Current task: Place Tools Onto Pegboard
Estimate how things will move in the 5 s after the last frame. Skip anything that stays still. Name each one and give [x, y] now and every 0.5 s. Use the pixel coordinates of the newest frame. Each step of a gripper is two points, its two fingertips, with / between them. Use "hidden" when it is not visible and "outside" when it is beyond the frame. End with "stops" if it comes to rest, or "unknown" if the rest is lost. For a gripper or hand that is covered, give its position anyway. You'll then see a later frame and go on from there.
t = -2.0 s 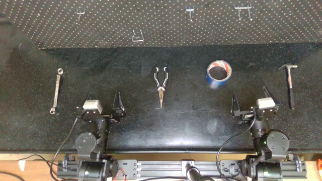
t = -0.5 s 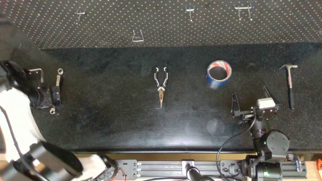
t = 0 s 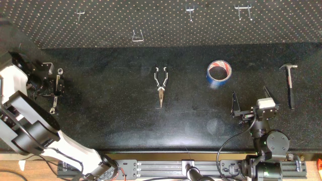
silver wrench: [57, 91] [57, 91] [62, 76] [77, 56] [82, 49] [87, 36] [89, 30] stops
needle-nose pliers: [161, 86] [161, 86] [161, 86] [161, 86] [161, 86] [161, 86] [161, 86] [161, 86] [161, 86] [161, 86] [151, 83]
left gripper: [54, 89]/[63, 87] [56, 86]/[60, 86] [60, 73]/[64, 72] [75, 54]/[79, 53] [79, 47]/[84, 46] [73, 53]/[92, 52] [116, 71]/[139, 71] [149, 82]/[168, 81] [152, 82]/[167, 81] [155, 82]/[166, 81] [146, 79]/[156, 78]

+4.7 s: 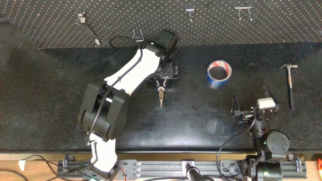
needle-nose pliers: [161, 86] [144, 82] [128, 77] [118, 74] hidden hidden hidden [137, 34] stops
left gripper: [156, 82]/[166, 81] [139, 76]/[149, 75] [122, 71]/[131, 69] [114, 61]/[124, 60] [122, 47]/[131, 45] [129, 32]/[138, 31] [114, 35]/[142, 33] [83, 61]/[111, 57] [87, 88]/[114, 85] [94, 93]/[122, 93] [89, 94]/[117, 91]

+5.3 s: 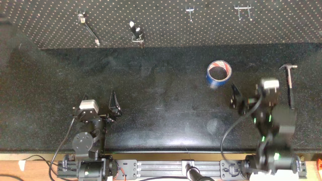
blue tape roll: [219, 73] [219, 73] [219, 73] [219, 67] [198, 29] [189, 18] stops
right gripper: [233, 83]/[263, 79] [206, 71]/[230, 68] [202, 78]/[225, 71] [207, 70]/[217, 67] [185, 32]/[196, 29] [177, 22]/[188, 19] [175, 24]/[191, 20] [189, 37]/[209, 33] [242, 73]/[268, 71] [278, 88]/[297, 87] [288, 83]/[294, 83]

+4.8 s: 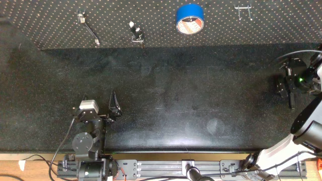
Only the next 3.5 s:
black-handled hammer: [290, 85] [294, 74] [287, 59] [246, 35] [246, 33] [245, 30] [243, 26] [242, 22]
right gripper: [287, 87]/[293, 86] [291, 77]/[296, 77] [284, 65]/[289, 64] [244, 45]/[249, 44] [244, 42]/[249, 42] [241, 47]/[251, 45] [235, 62]/[255, 58] [229, 77]/[259, 71]

